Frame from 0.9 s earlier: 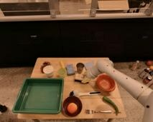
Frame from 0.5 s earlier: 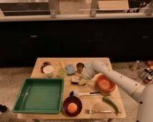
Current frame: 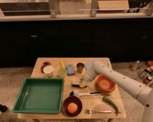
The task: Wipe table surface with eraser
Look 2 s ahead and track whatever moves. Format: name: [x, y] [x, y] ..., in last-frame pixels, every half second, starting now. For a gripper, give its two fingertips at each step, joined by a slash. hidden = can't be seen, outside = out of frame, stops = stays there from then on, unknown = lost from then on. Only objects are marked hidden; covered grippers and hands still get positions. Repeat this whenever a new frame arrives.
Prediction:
wooden eraser with black felt: [77, 84] [80, 81] [82, 80] [80, 81] [79, 83]
robot gripper: [74, 82]/[80, 87] [77, 79]/[83, 85] [79, 78]/[85, 83] [78, 79]/[84, 85] [76, 81]/[82, 87]

